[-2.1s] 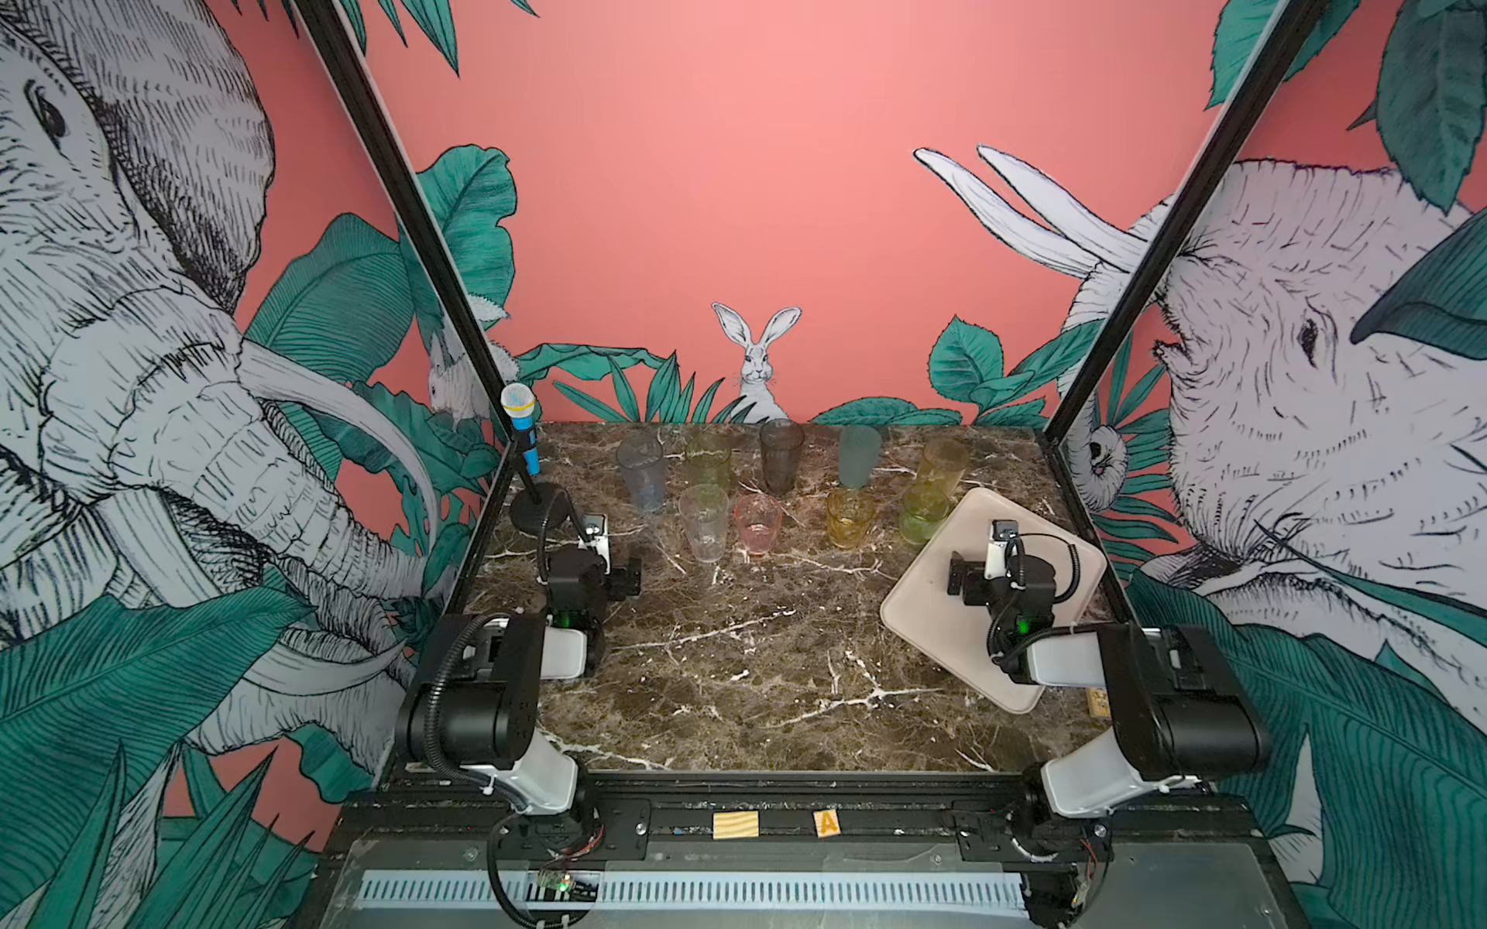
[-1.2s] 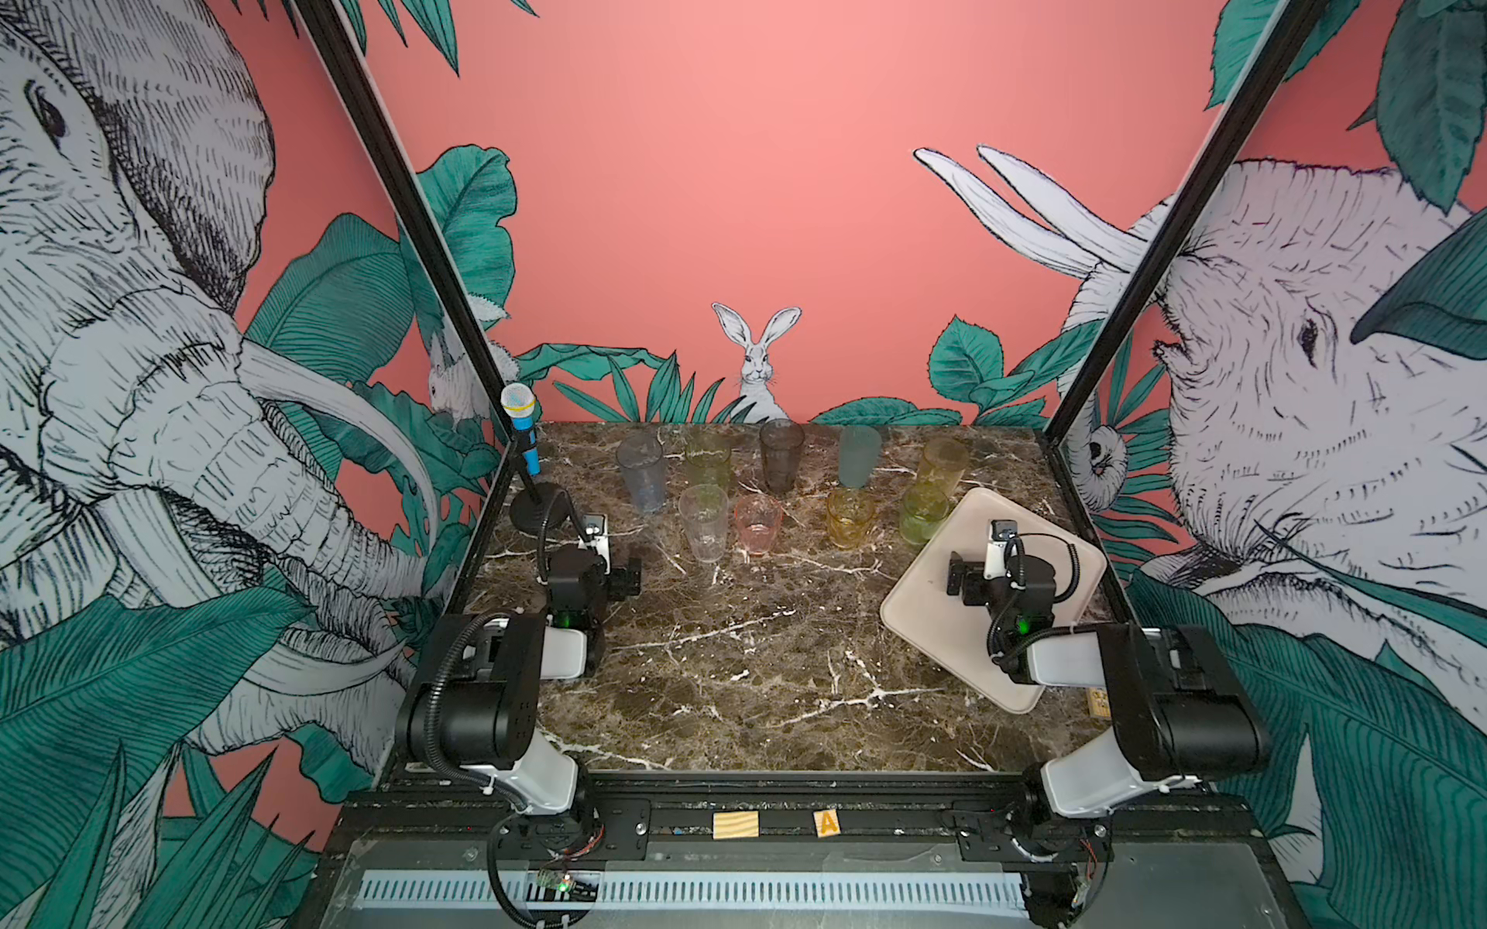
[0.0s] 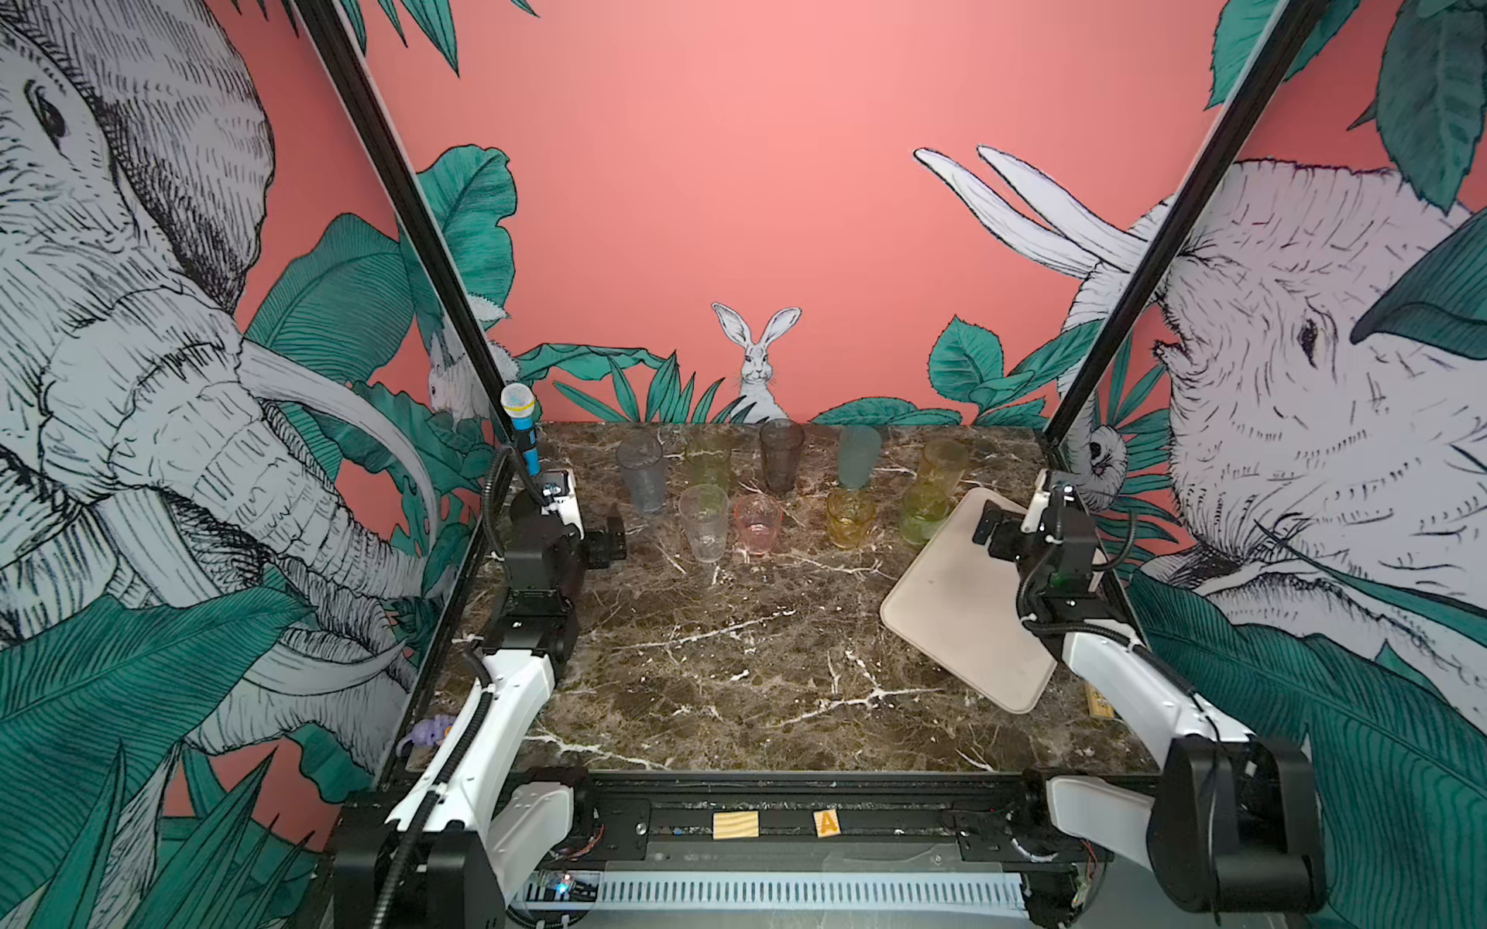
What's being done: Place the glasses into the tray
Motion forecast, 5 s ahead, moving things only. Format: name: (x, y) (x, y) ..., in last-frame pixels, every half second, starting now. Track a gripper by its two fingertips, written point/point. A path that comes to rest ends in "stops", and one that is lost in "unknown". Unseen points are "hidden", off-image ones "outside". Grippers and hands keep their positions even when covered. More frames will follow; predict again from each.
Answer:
beige tray: (994, 597) (994, 597) (994, 597) (994, 597) (994, 597) (994, 597) (994, 597) (993, 598) (990, 601) (976, 610) (954, 615)
robot's left gripper: (551, 510)/(616, 507) (599, 522)/(656, 520) (684, 560)/(739, 560) (796, 567)/(852, 577) (848, 601)/(900, 614) (866, 609)/(907, 619) (872, 614)/(906, 623) (874, 618)/(899, 624) (870, 614)/(885, 616) (854, 612)/(857, 612) (829, 614)/(831, 614)
robot's right gripper: (987, 505)/(1046, 519) (944, 497)/(988, 518) (916, 518)/(947, 544) (931, 515)/(969, 539) (943, 519)/(984, 544) (947, 522)/(990, 549) (948, 525)/(990, 554) stops

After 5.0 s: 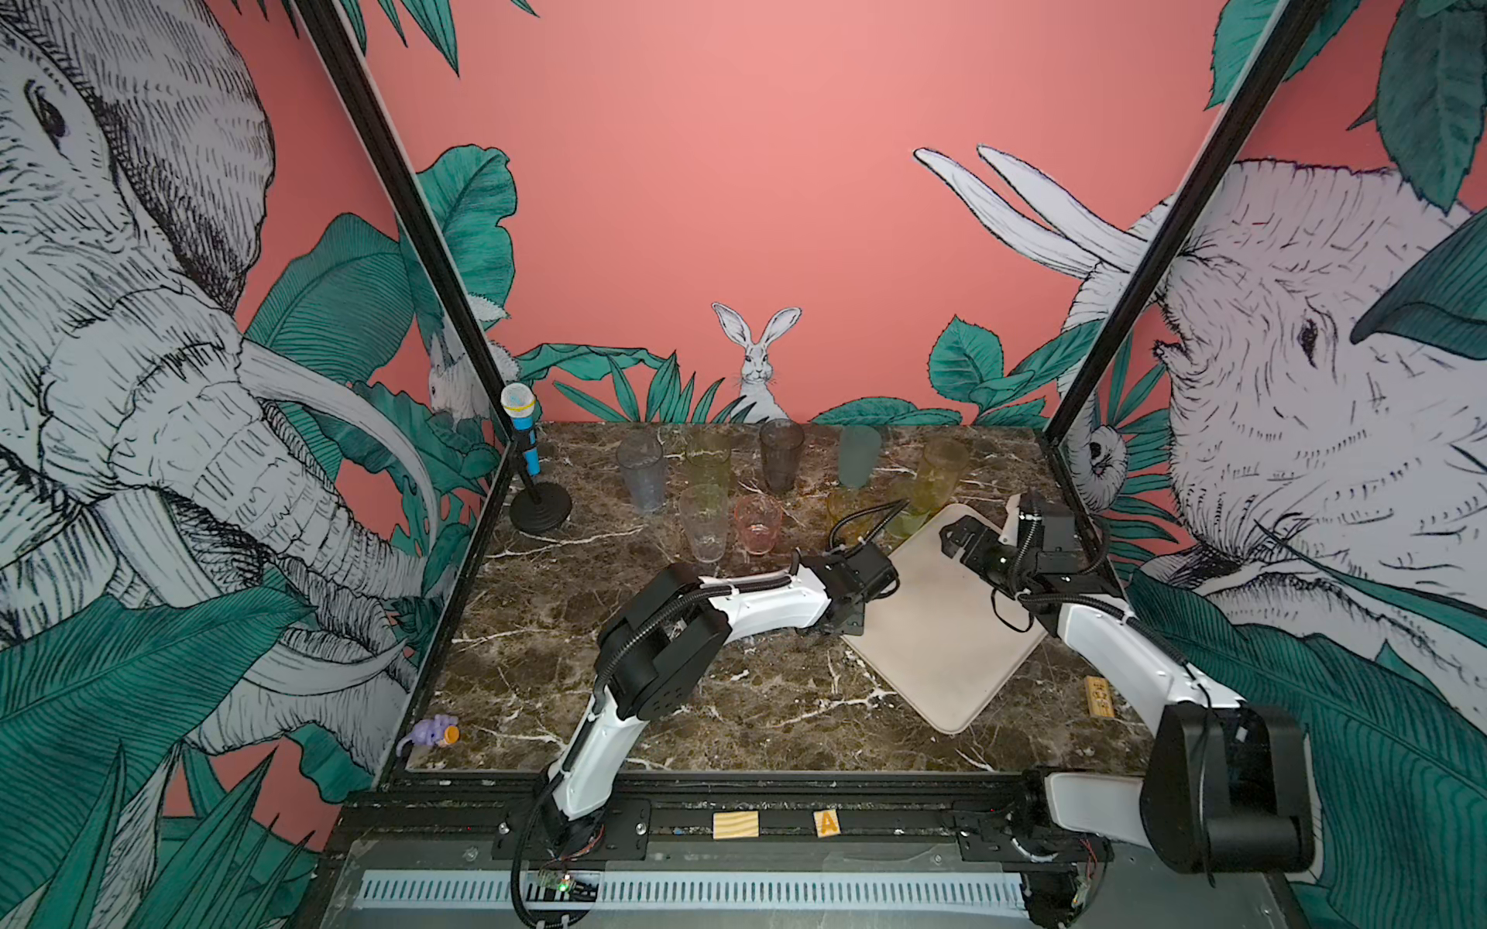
beige tray: (953, 615) (922, 622) (901, 627) (901, 627) (901, 627) (901, 627) (901, 627) (893, 642) (883, 661) (841, 671) (812, 667)
small green glass: (915, 506) (895, 502) (883, 497) stops
robot's left gripper: (828, 614)/(831, 614) (798, 619)/(800, 619) (752, 626)/(782, 629) (779, 653)/(815, 651) (790, 666)/(821, 663) (793, 669)/(816, 667) (801, 667)/(813, 666) (788, 662)/(795, 660) (764, 654)/(769, 654) (719, 641)/(722, 641) (693, 633)/(695, 633)

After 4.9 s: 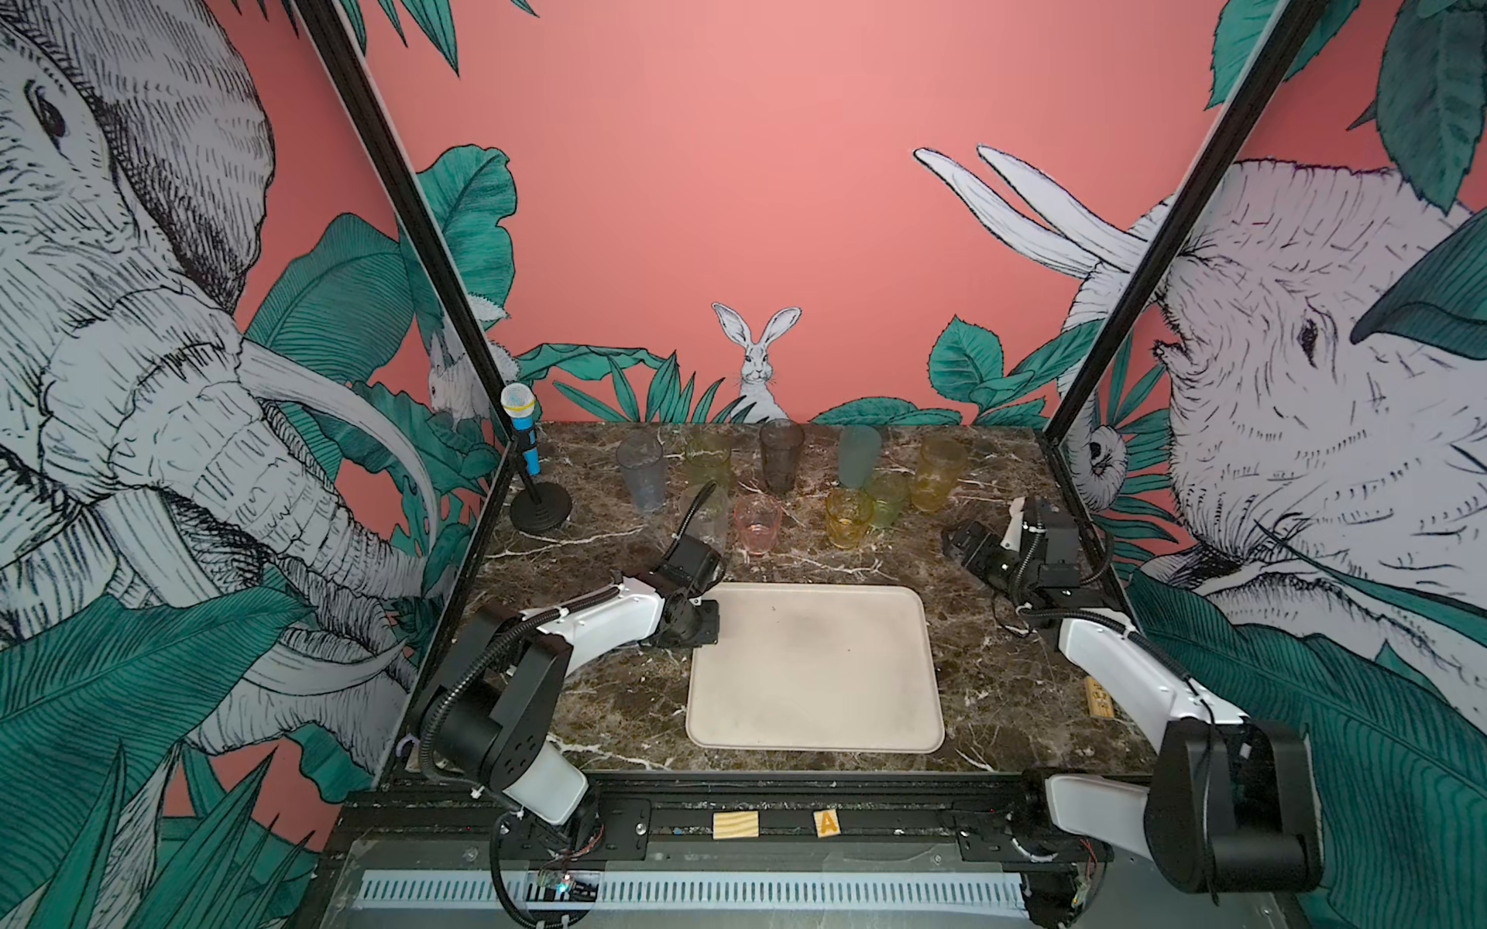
robot's left gripper: (695, 634)/(698, 634) (688, 635)/(691, 635) (675, 644)/(694, 643) (650, 595)/(691, 594) (606, 536)/(667, 523) (585, 471)/(642, 449) (578, 459)/(630, 436) (596, 461)/(632, 446) (605, 465)/(626, 458) stops
robot's right gripper: (945, 532)/(984, 561) (945, 529)/(984, 558) (944, 530)/(983, 559) (911, 530)/(949, 553) (848, 548)/(887, 554) (827, 552)/(865, 551) (810, 558)/(845, 551) (799, 570)/(837, 554) (785, 587)/(827, 560) stops

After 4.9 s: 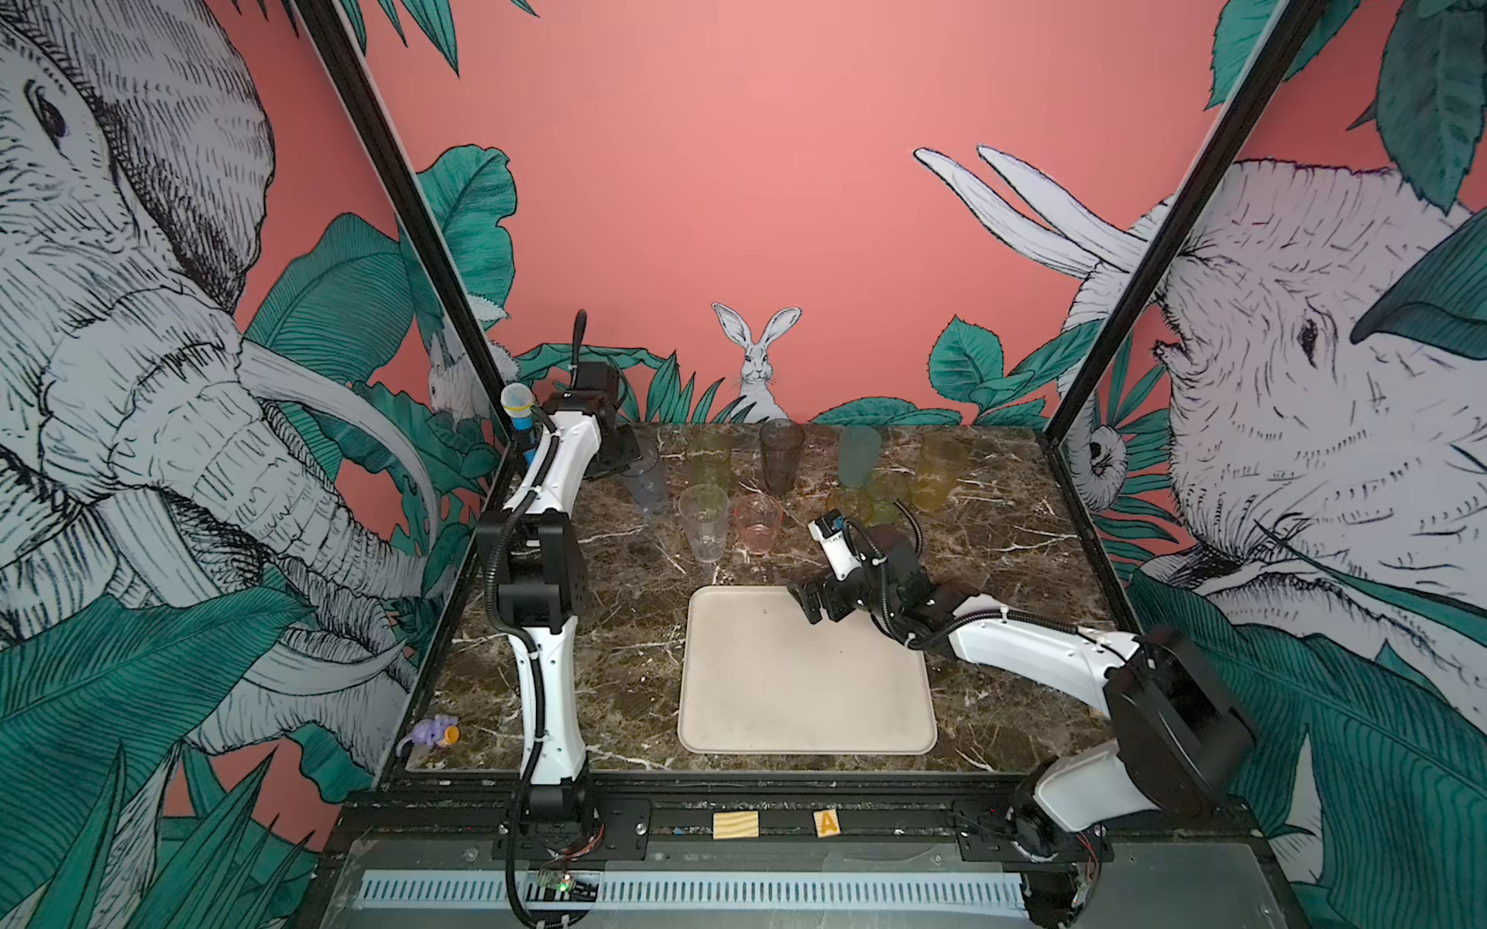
tall blue-grey glass: (644, 474) (642, 478) (630, 497) (620, 528) (638, 553) (663, 576) (688, 599) (703, 590) (716, 584) stops
robot's left gripper: (616, 467)/(619, 466) (615, 468)/(619, 467) (600, 490)/(604, 489) (585, 527)/(589, 526) (590, 568)/(594, 567) (628, 581)/(633, 581) (661, 584)/(665, 584) (681, 572)/(685, 572) (692, 569)/(695, 569) stops

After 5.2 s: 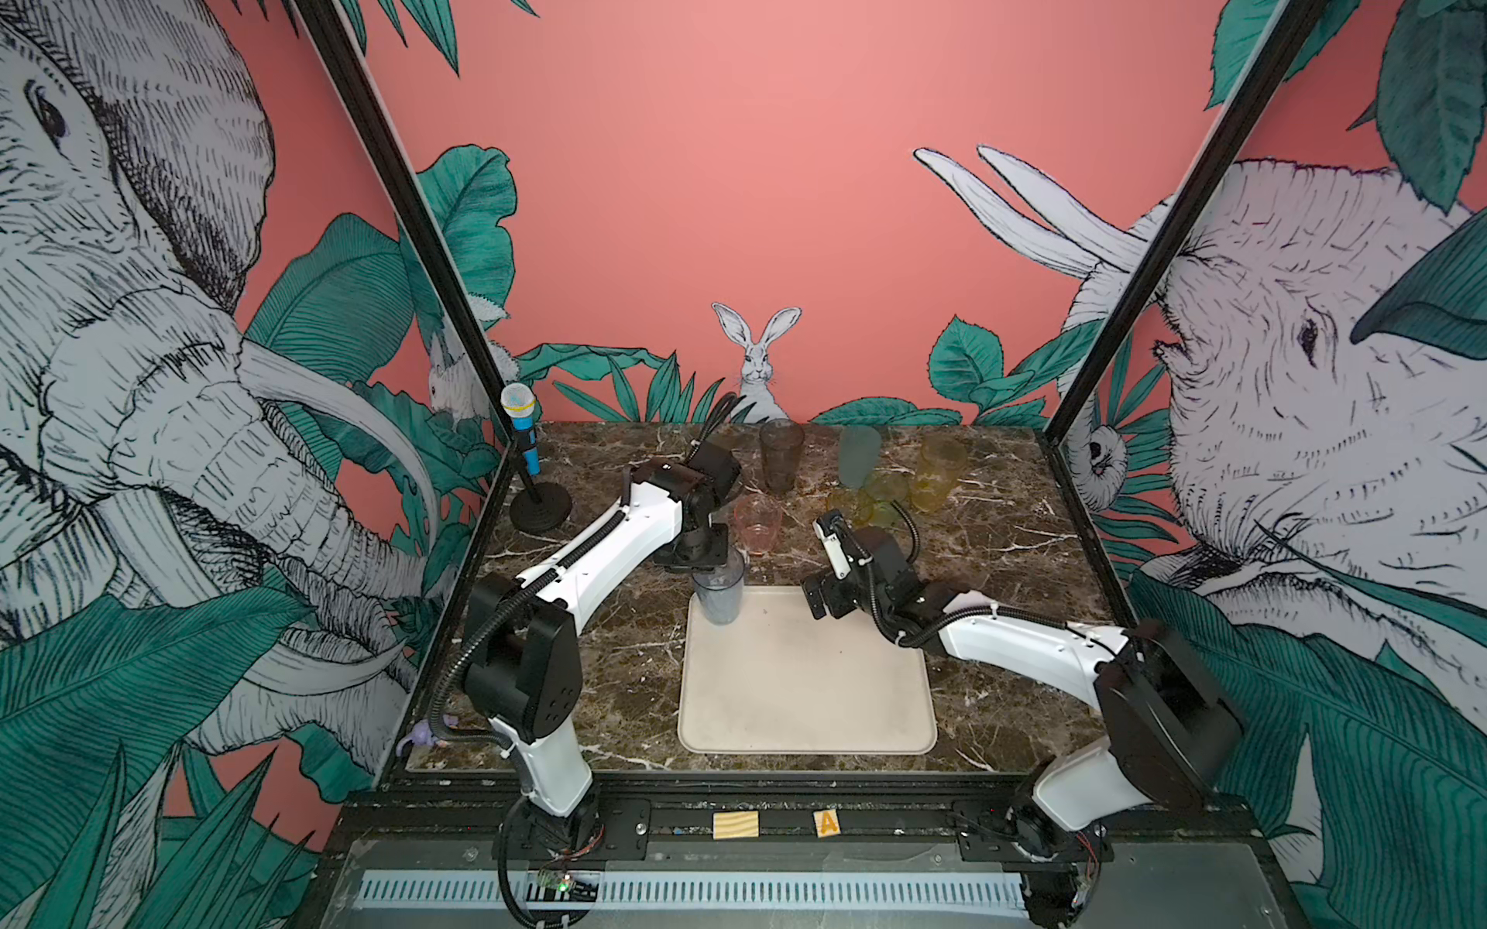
robot's left gripper: (690, 568)/(705, 568) (691, 556)/(712, 556) (686, 527)/(715, 527) (672, 475)/(705, 473) (654, 463)/(687, 458) (670, 454)/(701, 449) (672, 454)/(701, 449) (675, 451)/(703, 446) (677, 455)/(697, 451) stops

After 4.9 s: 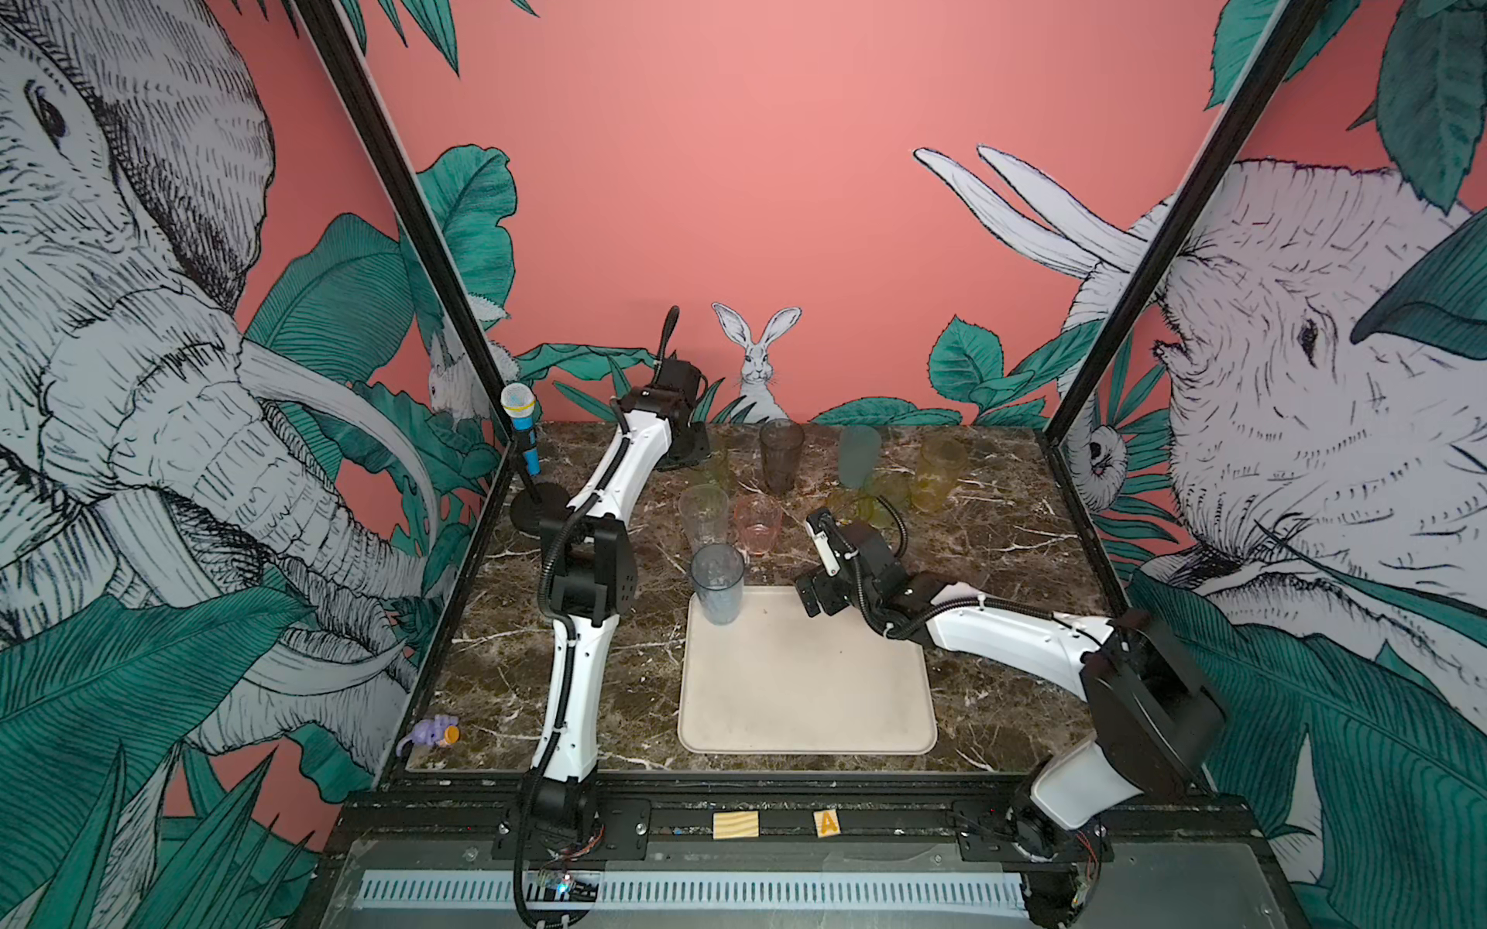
tall green glass: (706, 464) (706, 462) (700, 460) (682, 462) (662, 471) (640, 502) (632, 534) (644, 569) (655, 604) (671, 625) (690, 632)
robot's left gripper: (684, 458)/(690, 457) (683, 459)/(687, 458) (678, 459)/(682, 459) (659, 449)/(663, 448) (635, 463)/(639, 463) (611, 487)/(616, 487) (588, 532)/(593, 532) (586, 586)/(591, 586) (617, 611)/(622, 611) (641, 621)/(646, 621) (660, 630)/(664, 630)

